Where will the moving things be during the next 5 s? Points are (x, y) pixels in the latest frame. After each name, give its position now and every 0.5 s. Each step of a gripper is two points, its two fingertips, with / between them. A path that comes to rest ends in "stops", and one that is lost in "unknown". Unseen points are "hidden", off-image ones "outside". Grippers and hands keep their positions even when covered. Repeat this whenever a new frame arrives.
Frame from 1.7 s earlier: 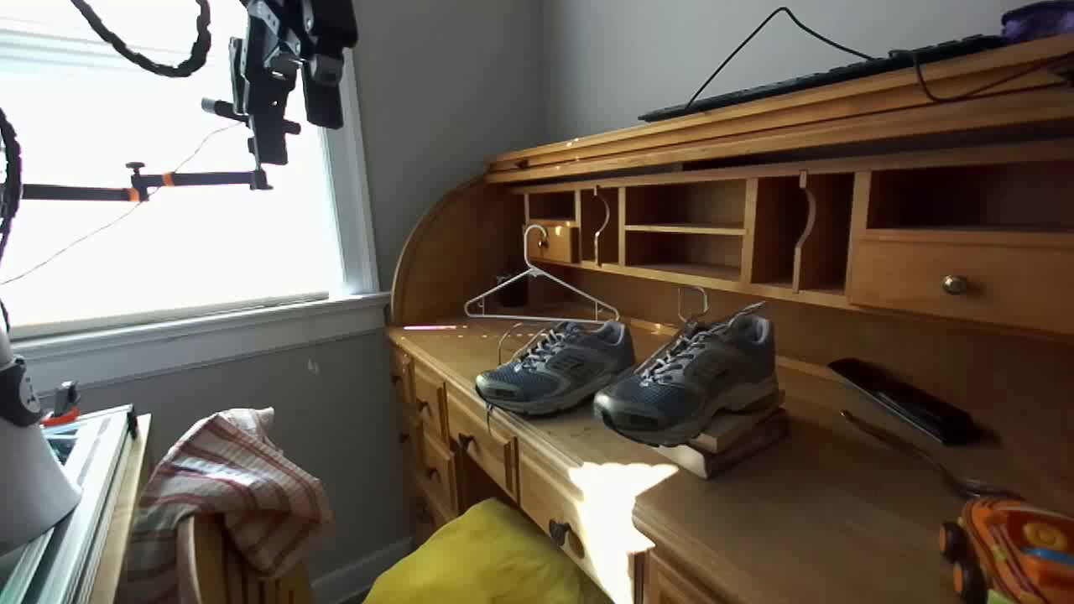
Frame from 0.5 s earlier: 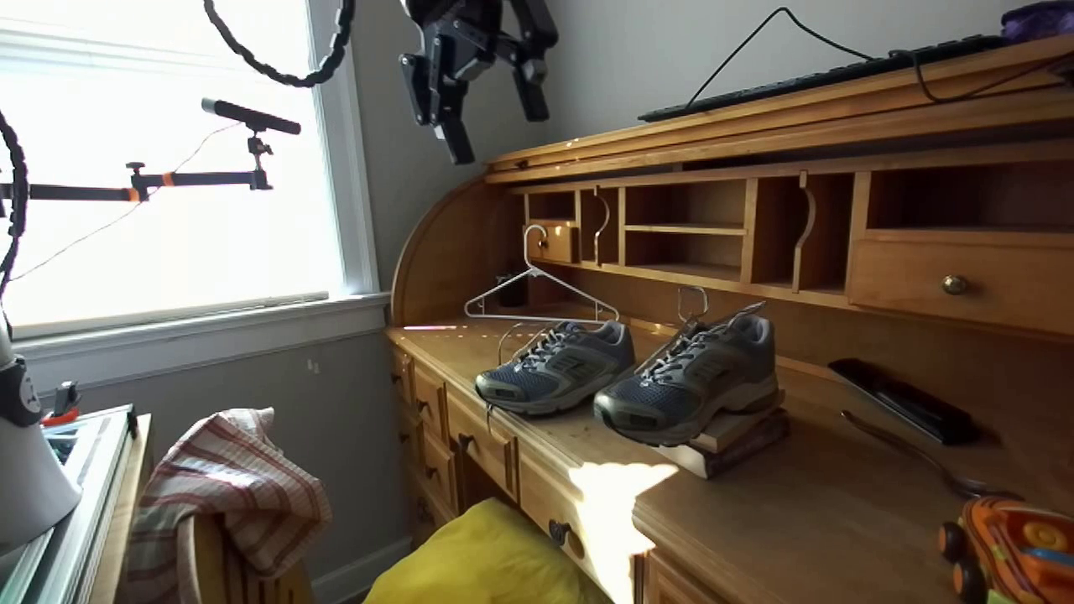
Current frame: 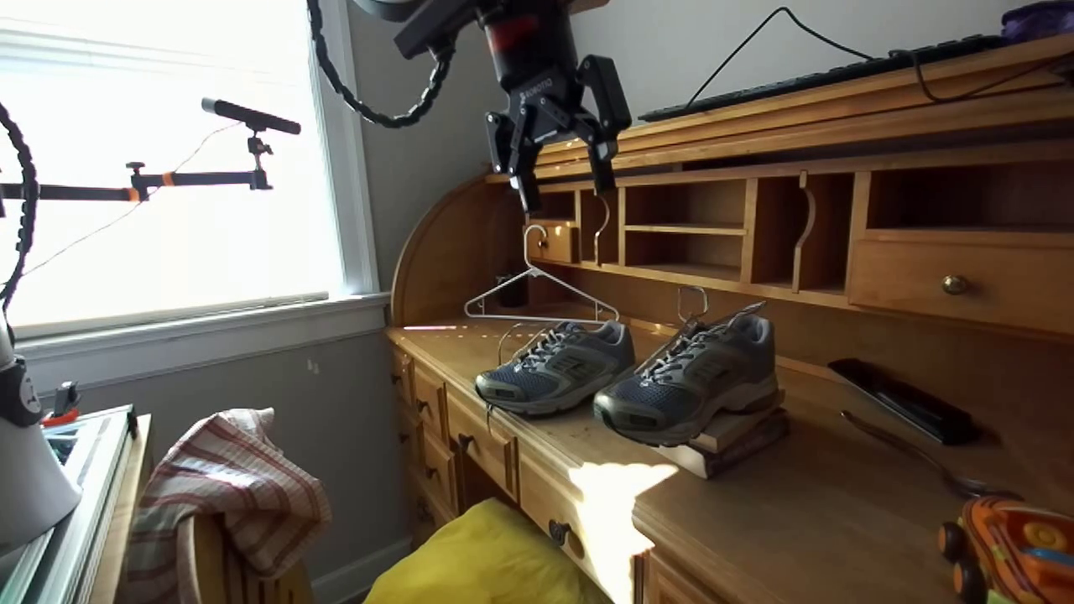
gripper: (606, 191)/(537, 211) (626, 234)/(563, 245) (628, 232)/(564, 244) (672, 265)/(610, 271) (688, 309)/(630, 305) (690, 339)/(654, 333) (701, 331)/(656, 325) (695, 329)/(672, 326) (697, 325)/(672, 321) (684, 321)/(679, 320) (685, 321)/(682, 320)

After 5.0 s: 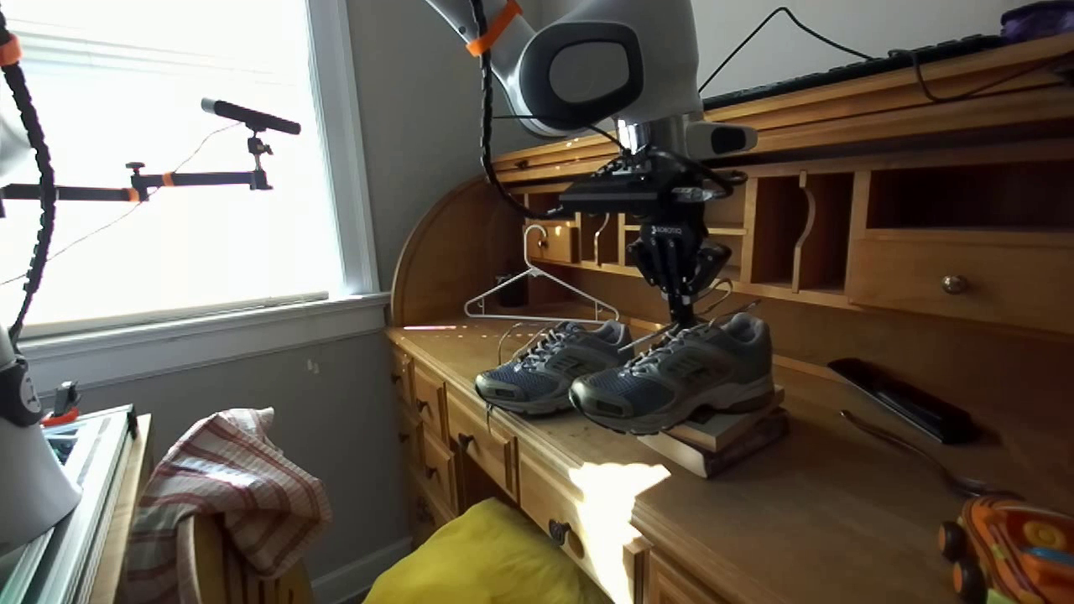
gripper: (685, 321)/(682, 320) (711, 312)/(687, 307) (735, 306)/(704, 301) (761, 309)/(720, 302) (773, 325)/(754, 321) (782, 313)/(761, 309) (787, 327)/(735, 314) (768, 329)/(756, 326) (766, 306)/(764, 305) (754, 290)/(752, 289) (749, 275)/(747, 274)

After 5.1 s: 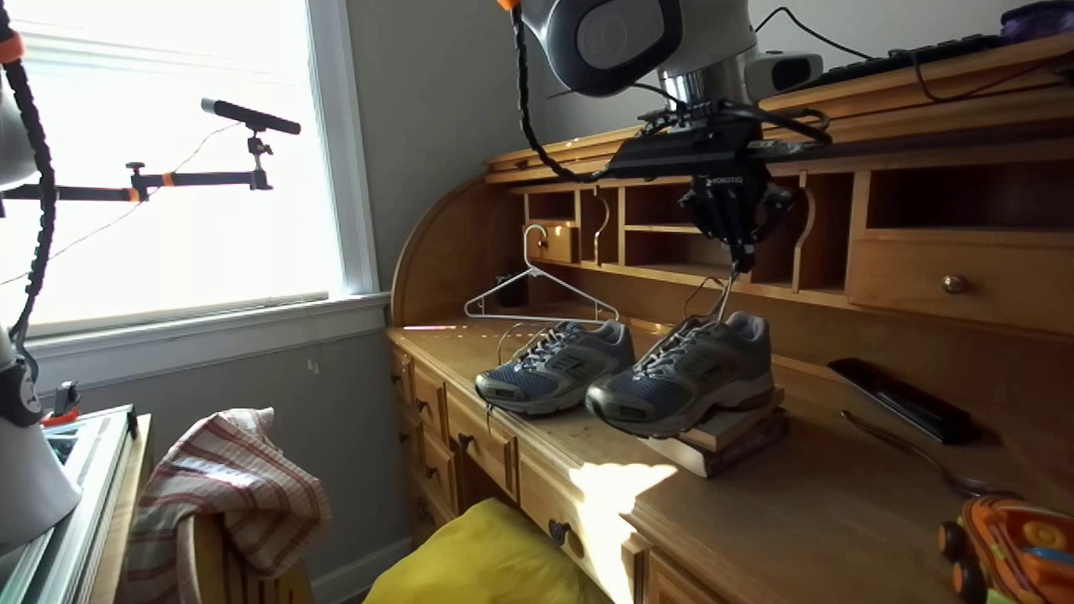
blue-gray running shoe: (688, 379) (697, 382) (700, 383) (700, 383) (710, 381) stops
white shoelace: (696, 322) (704, 323) (706, 325) (708, 324) (720, 321) stops
gripper: (747, 271)/(745, 270) (740, 265)/(738, 265) (733, 275)/(731, 274) (746, 271)/(744, 270) (760, 263)/(757, 262) (777, 268)/(736, 257) (785, 273)/(715, 256) (740, 284)/(677, 269) (707, 304)/(662, 290) (719, 311)/(668, 297) (705, 316)/(688, 310)

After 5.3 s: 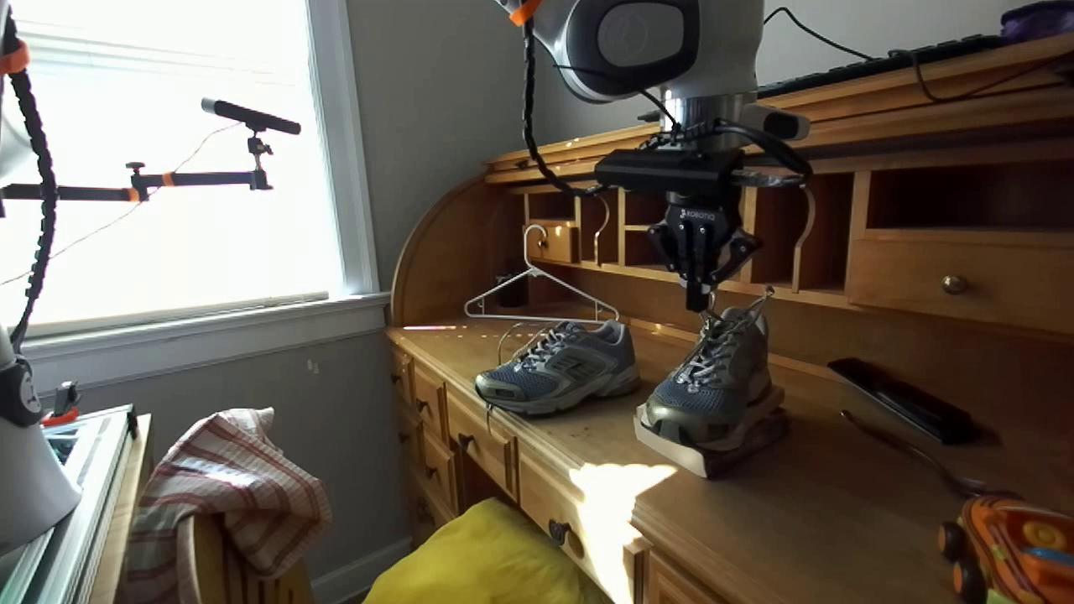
gripper: (699, 311)/(697, 310) (712, 295)/(709, 295) (722, 278)/(719, 277) (705, 273)/(702, 272) (706, 263)/(703, 263) (752, 275)/(748, 274) (762, 282)/(759, 282) (737, 291)/(734, 291) (722, 308)/(719, 307) (757, 309)/(735, 307) (758, 287)/(699, 284)

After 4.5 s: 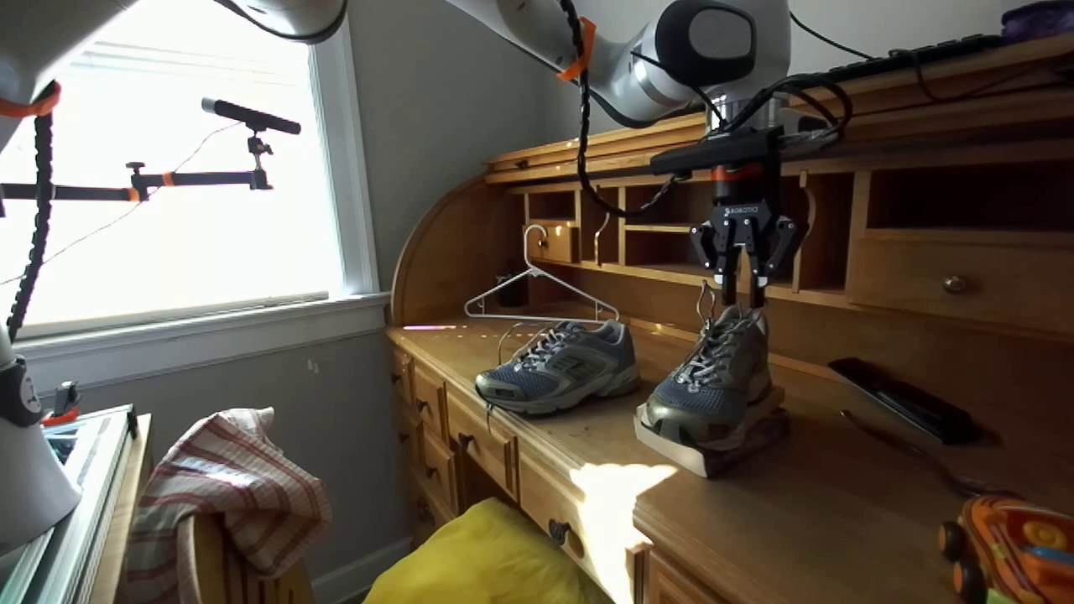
gripper: (758, 308)/(733, 306) (756, 286)/(696, 283) (717, 287)/(654, 280) (723, 316)/(657, 311) (713, 345)/(651, 337) (704, 344)/(650, 336) (703, 352)/(653, 344) (704, 355)/(656, 347) (683, 356)/(676, 355) (689, 355)/(671, 352) (712, 351)/(655, 343)

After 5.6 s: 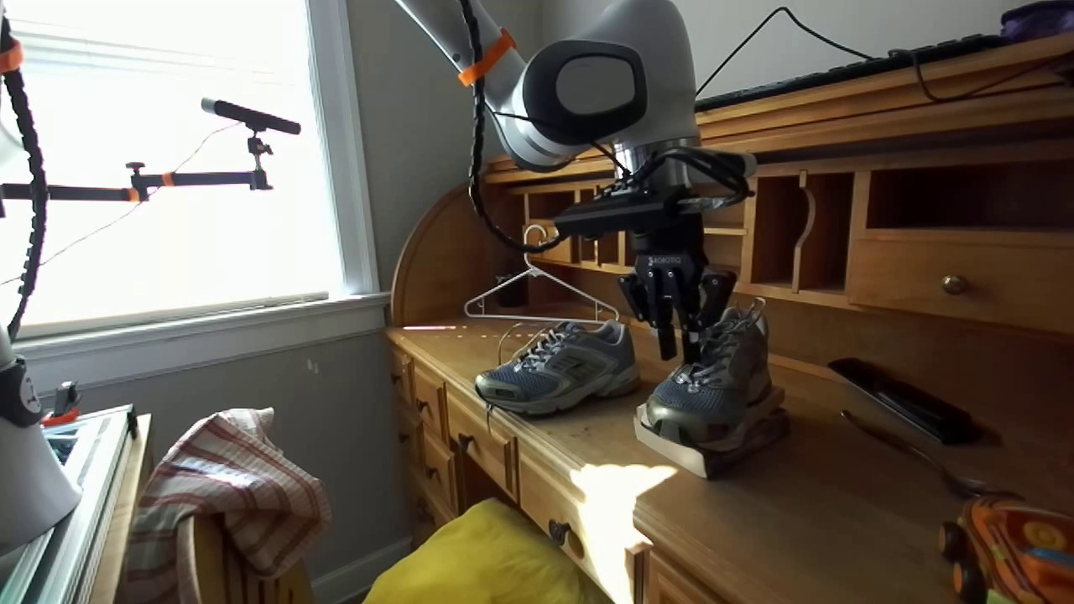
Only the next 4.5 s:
gripper: (695, 362)/(671, 358) (682, 363)/(681, 363) (685, 336)/(685, 336) (713, 284)/(712, 284) (735, 272)/(734, 272) (746, 275)/(745, 275) (741, 295)/(741, 295) (739, 321)/(739, 321) (755, 333)/(741, 333) (768, 291)/(717, 291)

